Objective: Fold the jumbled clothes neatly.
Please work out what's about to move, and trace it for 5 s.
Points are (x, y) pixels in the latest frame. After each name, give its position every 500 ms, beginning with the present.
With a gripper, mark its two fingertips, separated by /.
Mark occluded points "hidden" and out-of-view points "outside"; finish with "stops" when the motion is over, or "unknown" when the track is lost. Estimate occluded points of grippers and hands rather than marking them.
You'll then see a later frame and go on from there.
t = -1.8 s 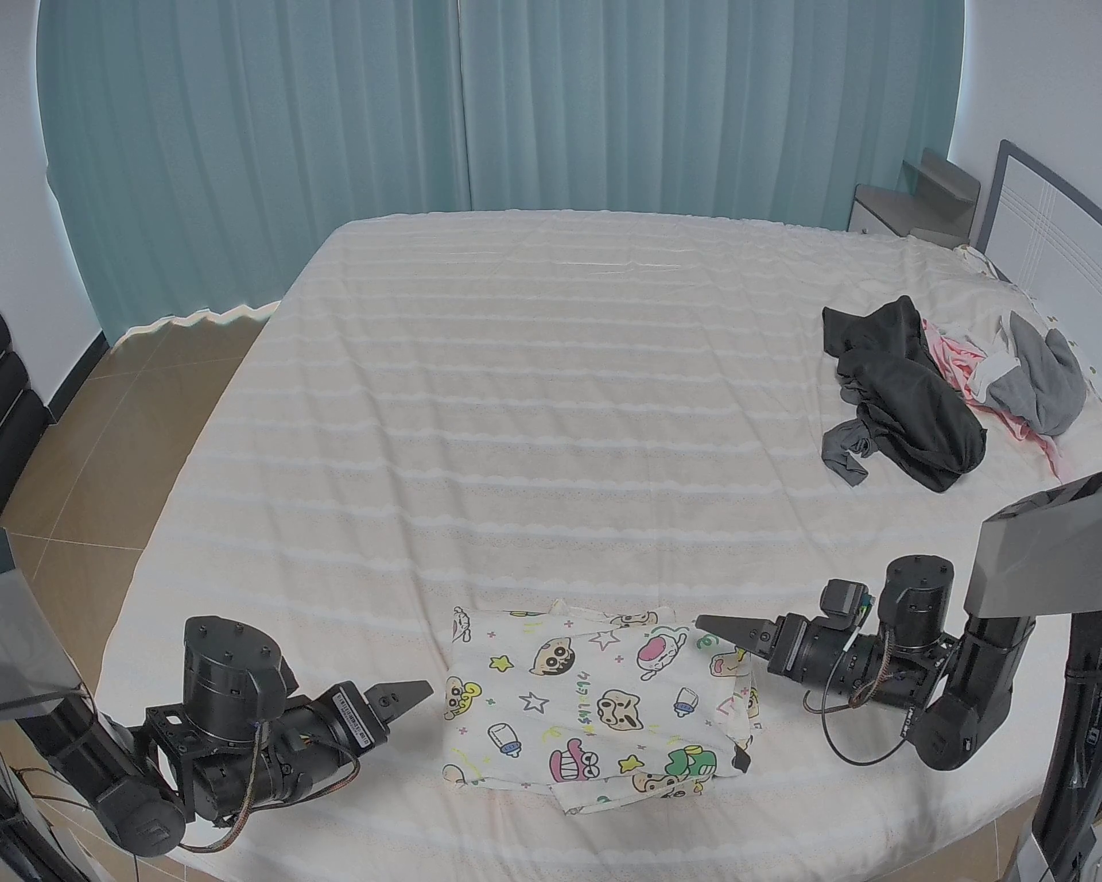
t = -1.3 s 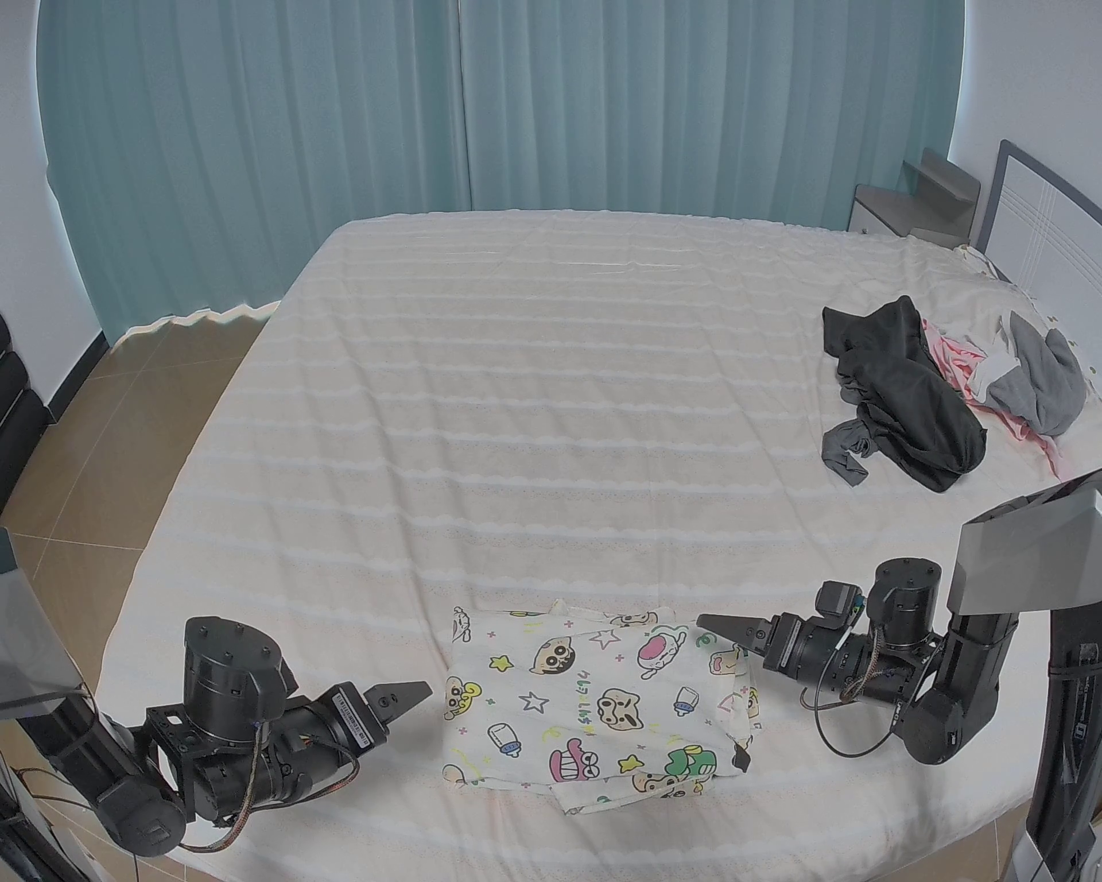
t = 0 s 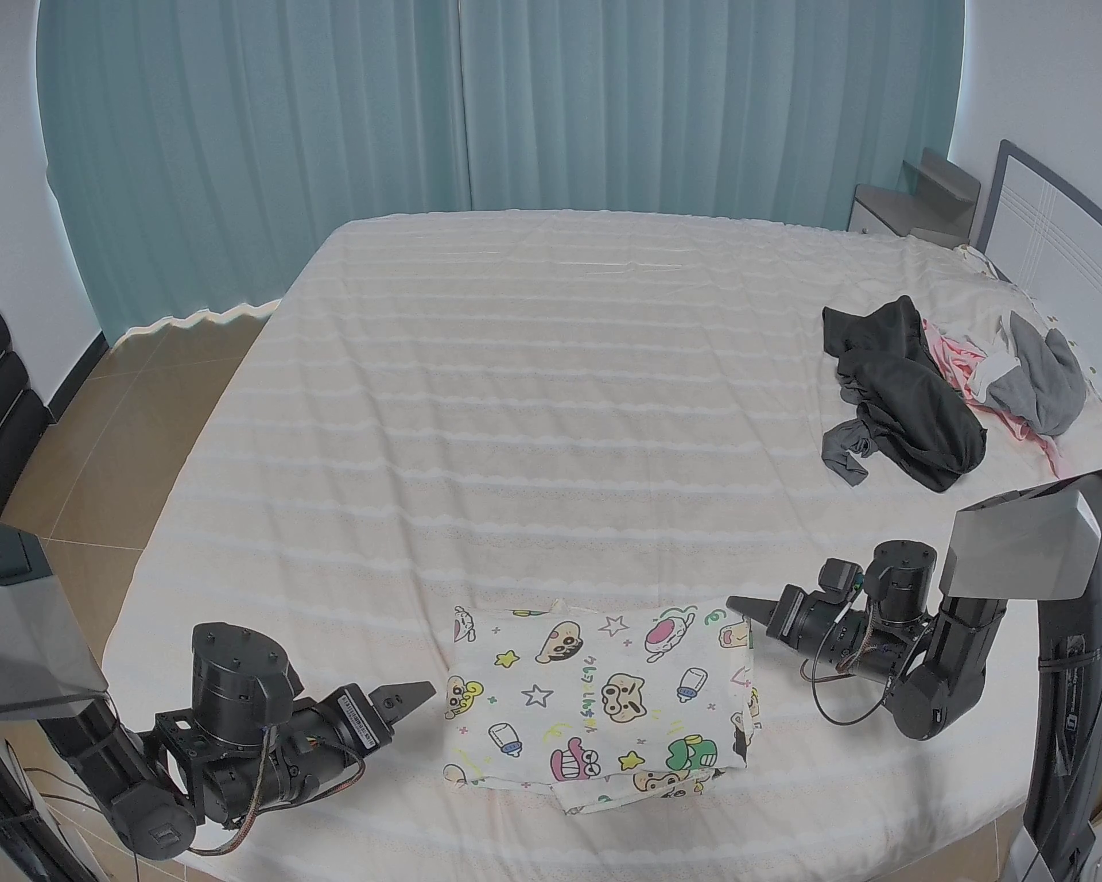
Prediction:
white cartoon-print garment: (603, 701) (604, 699) (603, 701) (603, 701) (603, 701) (603, 701) (603, 701) (603, 700) (606, 696) (614, 697) (626, 700)
robot's left gripper: (363, 730)/(426, 687) (363, 730)/(426, 687) (364, 730)/(426, 687) (380, 686)/(439, 639) (422, 684)/(482, 657) (445, 684)/(503, 658) (460, 691)/(517, 663) (498, 685)/(502, 683) (504, 665)/(509, 662) (521, 669)/(526, 667) (541, 675)/(546, 673)
robot's right gripper: (731, 591)/(733, 592) (739, 590)/(741, 592) (743, 592)/(747, 595) (730, 614)/(771, 631) (710, 662)/(753, 669) (690, 685)/(732, 689) (676, 687)/(716, 689) (687, 682)/(690, 682) (696, 665)/(698, 666) (703, 661)/(705, 662) (716, 658)/(719, 659)

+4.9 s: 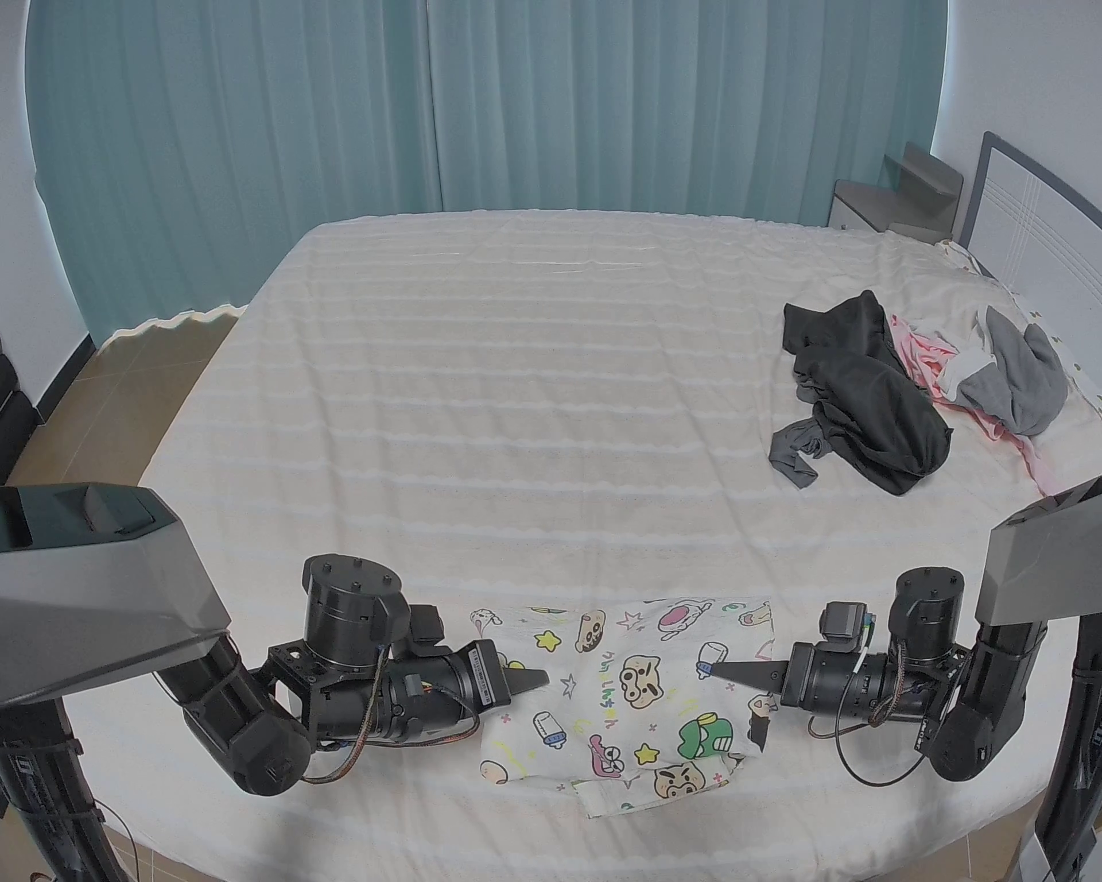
white cartoon-print garment: (625, 699) (631, 701) (638, 703) (633, 714) (626, 724) (622, 728) (621, 715) (621, 703) stops
robot's left gripper: (538, 674)/(542, 671) (558, 675)/(563, 672) (555, 672)/(560, 670) (546, 686)/(551, 684) (521, 721)/(527, 719) (512, 725)/(517, 723) (510, 725)/(516, 724) (499, 716)/(526, 707) (441, 695)/(516, 665) (369, 628)/(445, 588) (214, 613)/(271, 561)
robot's right gripper: (714, 660)/(716, 660) (723, 654)/(725, 655) (724, 660)/(726, 661) (718, 680)/(720, 681) (717, 697)/(719, 697) (717, 711)/(720, 712) (707, 701)/(745, 710) (710, 696)/(747, 705) (723, 665)/(759, 676) (772, 594)/(812, 612) (885, 583)/(922, 609)

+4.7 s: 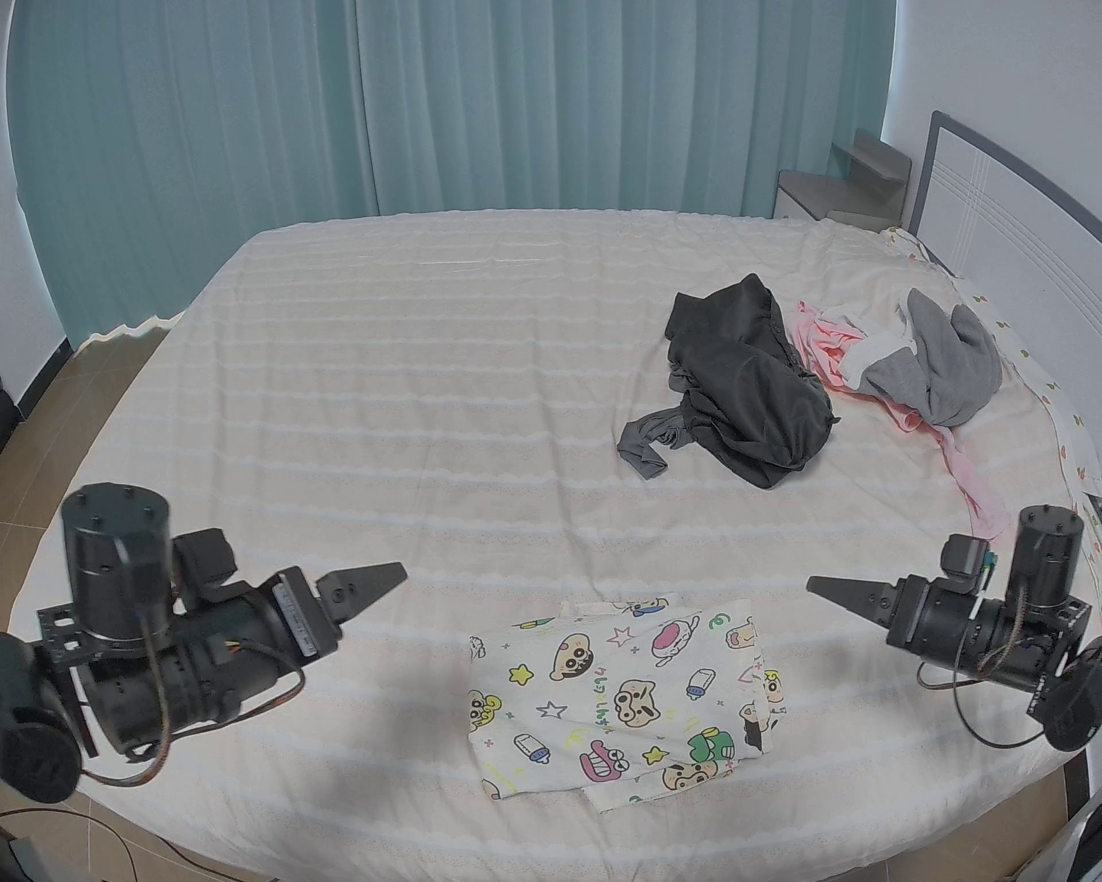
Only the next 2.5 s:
robot's left gripper: (320, 616)/(394, 570) (135, 614)/(174, 558) outside (72, 743)/(144, 783) (95, 750)/(178, 819) (96, 758)/(156, 810)
robot's right gripper: (810, 575)/(848, 596) (950, 599)/(985, 623) (1071, 674)/outside (1035, 745)/(1092, 697) stops

